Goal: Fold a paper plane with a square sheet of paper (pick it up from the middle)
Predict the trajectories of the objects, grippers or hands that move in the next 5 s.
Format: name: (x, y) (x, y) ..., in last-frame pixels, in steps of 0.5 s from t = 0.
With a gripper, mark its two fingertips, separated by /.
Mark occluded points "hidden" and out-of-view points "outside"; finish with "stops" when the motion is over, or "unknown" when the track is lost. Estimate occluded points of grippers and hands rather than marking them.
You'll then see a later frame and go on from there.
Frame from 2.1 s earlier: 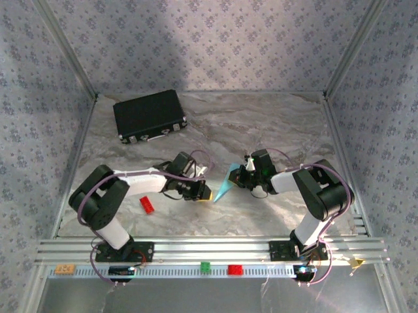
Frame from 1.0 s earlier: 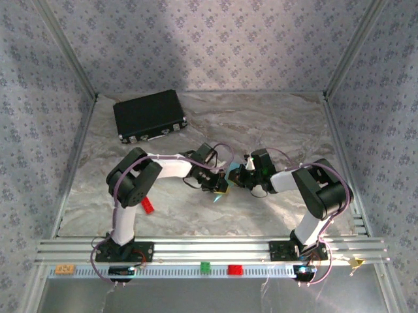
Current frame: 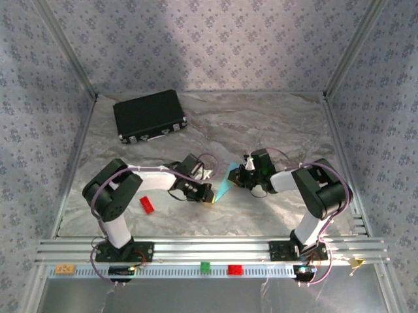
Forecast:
robot's left gripper: (213, 202)/(213, 202) (220, 192)/(220, 192) (224, 188)/(224, 188) (221, 194)/(221, 194) (221, 194)/(221, 194) (221, 194)/(221, 194) (222, 194)/(222, 194) (221, 194)/(221, 194) (220, 195)/(220, 195) (229, 185)/(229, 185) (230, 190)/(230, 190)
robot's right gripper: (228, 178)/(228, 178) (228, 178)/(228, 178) (228, 178)/(228, 178) (233, 175)/(234, 176) (226, 181)/(227, 182) (234, 176)/(235, 177) (245, 170)/(246, 171) (237, 169)/(238, 170) (232, 178)/(232, 178) stops

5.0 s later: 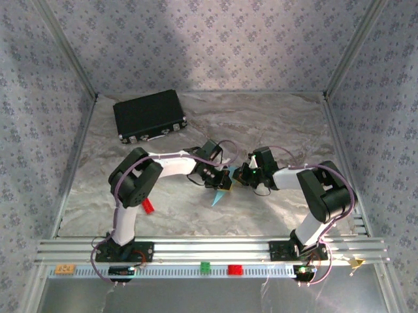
robot's left gripper: (230, 190)/(230, 190) (229, 191)/(229, 191) (220, 199)/(220, 199) (222, 190)/(222, 190) (220, 195)/(220, 195) (220, 195)/(220, 195) (220, 195)/(220, 195) (220, 195)/(220, 195) (220, 195)/(220, 195) (220, 194)/(220, 194) (217, 192)/(217, 192)
robot's right gripper: (233, 177)/(233, 177) (233, 177)/(234, 177) (233, 177)/(233, 178) (233, 177)/(234, 177) (226, 176)/(227, 176) (227, 185)/(227, 186) (231, 177)/(232, 177) (239, 168)/(240, 169) (245, 161)/(247, 164) (238, 178)/(242, 180) (239, 181)/(242, 184)

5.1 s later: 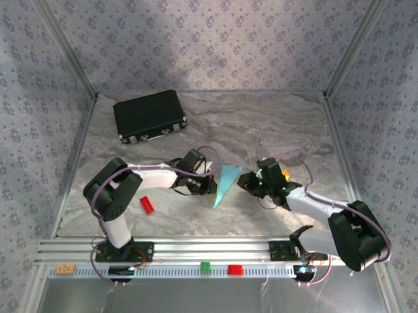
light blue paper plane: (225, 182) (225, 182) (225, 182) (226, 182) (226, 181) (225, 181) (216, 170) (202, 169) (198, 173) (198, 176) (198, 176)
robot's left gripper: (216, 192)/(217, 192) (214, 190)/(217, 189) (215, 193)/(218, 192) (215, 194)/(217, 194) (217, 195)/(220, 195) (220, 195)/(220, 195) (212, 183)/(212, 183) (197, 181)/(197, 181) (195, 184)/(196, 184) stops
robot's right gripper: (238, 182)/(242, 184) (233, 184)/(237, 186) (231, 187)/(235, 189) (228, 189)/(231, 190) (228, 192)/(230, 193) (228, 191)/(230, 193) (230, 189)/(232, 191) (230, 187)/(232, 188) (227, 185)/(230, 186) (224, 184)/(227, 185) (224, 184)/(227, 186)

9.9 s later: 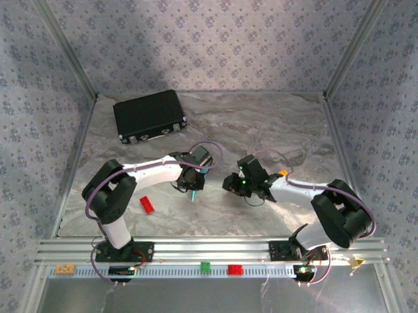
robot's left gripper: (194, 186)/(196, 186) (194, 186)/(196, 187) (194, 187)/(197, 187) (195, 187)/(197, 187) (194, 187)/(198, 187) (195, 187)/(200, 188) (195, 188)/(203, 188) (195, 189)/(204, 189) (195, 186)/(204, 186) (184, 168)/(198, 168) (123, 158)/(147, 152)
robot's right gripper: (224, 186)/(227, 187) (224, 186)/(228, 187) (224, 186)/(228, 187) (224, 186)/(228, 187) (225, 186)/(229, 187) (228, 183)/(232, 185) (231, 185)/(234, 187) (232, 185)/(236, 187) (232, 185)/(236, 187) (235, 181)/(241, 184) (269, 153)/(287, 155)

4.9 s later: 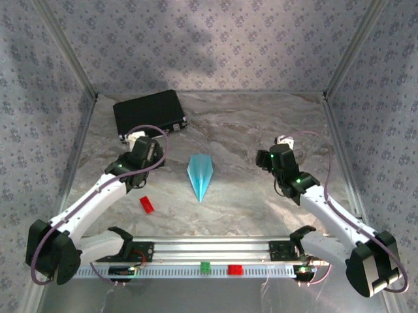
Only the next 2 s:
robot's left gripper: (131, 158)/(156, 153) (107, 159)/(130, 152) (111, 154)/(133, 149) (118, 152)/(140, 150) (119, 152)/(141, 150)
robot's right gripper: (263, 153)/(279, 156) (282, 155)/(300, 156) (279, 153)/(296, 153) (280, 148)/(302, 149) (280, 148)/(302, 149)

